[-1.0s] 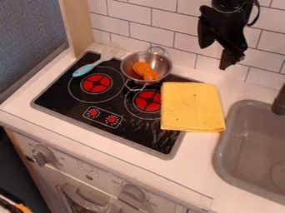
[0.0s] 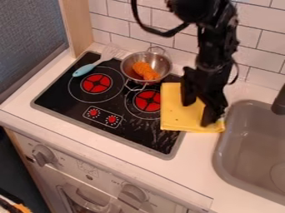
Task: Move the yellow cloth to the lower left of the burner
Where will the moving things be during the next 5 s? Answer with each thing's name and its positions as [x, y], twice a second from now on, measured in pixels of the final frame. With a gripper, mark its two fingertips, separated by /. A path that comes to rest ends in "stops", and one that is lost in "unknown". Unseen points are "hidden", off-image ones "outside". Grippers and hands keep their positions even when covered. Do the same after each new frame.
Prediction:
yellow cloth: [191, 107] [190, 107] [178, 114] [165, 123] [154, 122] [144, 121] [125, 115] [110, 110] [99, 111] [90, 111] [90, 111]
black robot gripper: [186, 105]/[204, 126] [185, 106]/[203, 127] [173, 113]/[191, 135] [159, 122]/[179, 143] [147, 121]/[168, 141] [136, 120]/[157, 139] [117, 114]/[138, 131] [102, 110]/[124, 125] [91, 109]/[113, 125] [85, 79]/[111, 100] [85, 76]/[110, 97]

